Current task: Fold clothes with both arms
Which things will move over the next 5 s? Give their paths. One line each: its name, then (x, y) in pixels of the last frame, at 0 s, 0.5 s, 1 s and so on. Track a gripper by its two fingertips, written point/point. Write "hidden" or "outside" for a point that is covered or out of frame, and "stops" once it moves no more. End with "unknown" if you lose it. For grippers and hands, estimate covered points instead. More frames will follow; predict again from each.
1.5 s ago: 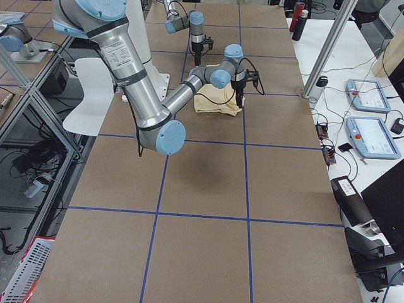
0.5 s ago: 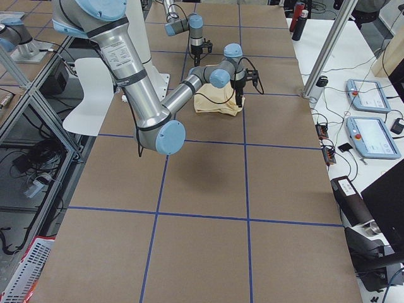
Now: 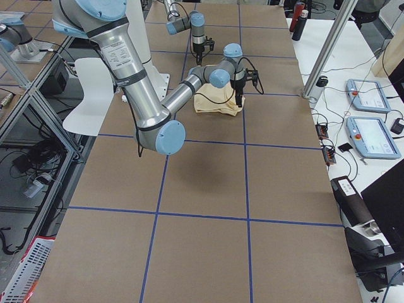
pale yellow shirt: (217, 94) (224, 89) (232, 84) (240, 80) stops
robot's left gripper: (200, 70)/(200, 70) (216, 62)/(216, 63) (245, 60)/(245, 60) (263, 66)/(263, 66) (267, 52)/(265, 56) (262, 42)/(258, 49) stops
robot's right gripper: (241, 95)/(240, 107) (241, 95)/(240, 107) (240, 95)/(239, 107) (240, 95)/(239, 107) (240, 90)/(239, 101) (236, 77)/(235, 87) (231, 71)/(230, 79) (227, 77)/(228, 83) (224, 81)/(227, 86) (224, 83)/(226, 87) (224, 85)/(225, 86)

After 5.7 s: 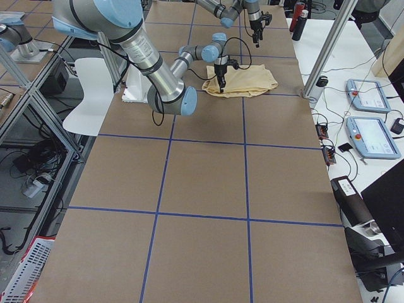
robot's left gripper: (261, 41)/(257, 48) (261, 41)/(257, 48) (255, 43)/(253, 48) (229, 52)/(228, 56) (211, 63)/(210, 68) (209, 67)/(209, 71) (208, 69)/(208, 73) stops
robot's right gripper: (221, 93)/(221, 93) (223, 91)/(226, 97) (235, 86)/(237, 94) (237, 91)/(239, 102) (239, 93)/(240, 105) (239, 94)/(240, 105) (238, 94)/(239, 105) (237, 93)/(237, 105) (229, 89)/(227, 100) (222, 86)/(218, 95) (224, 90)/(222, 97)

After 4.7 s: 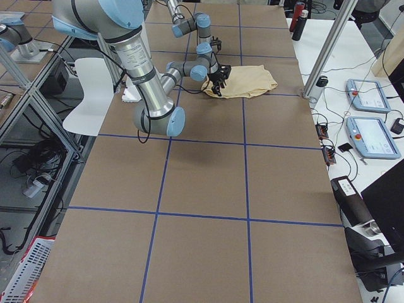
robot's right gripper: (223, 89)/(220, 96) (224, 92)/(222, 97) (222, 94)/(221, 96) (221, 94)/(220, 97) (221, 95)/(220, 98) (220, 96)/(220, 97) (220, 95)/(220, 95) (219, 93)/(219, 93) (220, 95)/(220, 96) (221, 93)/(220, 99) (221, 92)/(220, 99)

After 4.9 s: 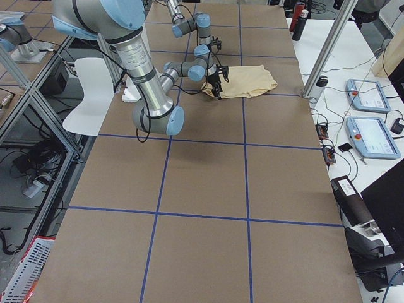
pale yellow shirt: (238, 82) (238, 82) (238, 82) (238, 82) (231, 82) (219, 83) (215, 84) (217, 86) (219, 87) (222, 88) (225, 89)
robot's left gripper: (208, 70)/(208, 71) (208, 70)/(208, 71) (208, 70)/(208, 71) (208, 70)/(208, 70) (207, 69)/(207, 70) (198, 64)/(198, 64) (183, 58)/(183, 58) (189, 60)/(189, 60) (206, 58)/(206, 58) (215, 62)/(215, 62) (225, 64)/(225, 64)
robot's right gripper: (221, 92)/(220, 99) (222, 93)/(221, 99) (223, 93)/(222, 97) (222, 94)/(222, 95) (220, 93)/(220, 93) (204, 88)/(204, 88) (190, 84)/(190, 85) (199, 89)/(199, 89) (214, 87)/(214, 88) (225, 89)/(225, 89) (231, 94)/(231, 95)

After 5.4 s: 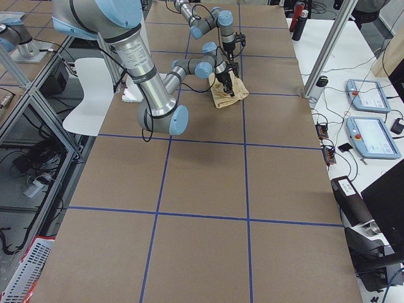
pale yellow shirt: (227, 89) (227, 88) (227, 88) (227, 88) (227, 88) (229, 89) (235, 91) stops
robot's left gripper: (232, 67)/(232, 67) (236, 60)/(236, 66) (238, 49)/(234, 56) stops
robot's right gripper: (233, 96)/(233, 96) (236, 89)/(235, 96) (230, 76)/(229, 86) (215, 74)/(214, 81) (214, 77)/(214, 81) (217, 81)/(217, 81) (230, 80)/(230, 80) (233, 79)/(233, 79) (227, 77)/(230, 81) (223, 80)/(225, 83) (226, 82)/(226, 82)

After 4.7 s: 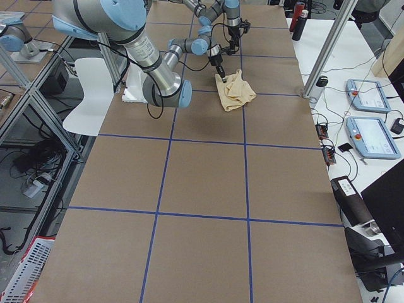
robot's left gripper: (237, 47)/(234, 54) (237, 47)/(234, 54) (237, 47)/(234, 54) (237, 47)/(234, 54) (237, 47)/(234, 54) (237, 47)/(234, 54) (237, 47)/(233, 54) (237, 47)/(233, 53) (236, 47)/(233, 53) (233, 40)/(229, 47) (234, 21)/(228, 28)
robot's right gripper: (225, 82)/(225, 83) (228, 81)/(228, 81) (231, 79)/(231, 79) (230, 80)/(232, 83) (229, 85)/(231, 86) (236, 85)/(236, 85) (248, 89)/(248, 89) (254, 87)/(254, 87) (257, 77)/(260, 83) (257, 75)/(260, 85) (248, 95)/(254, 105)

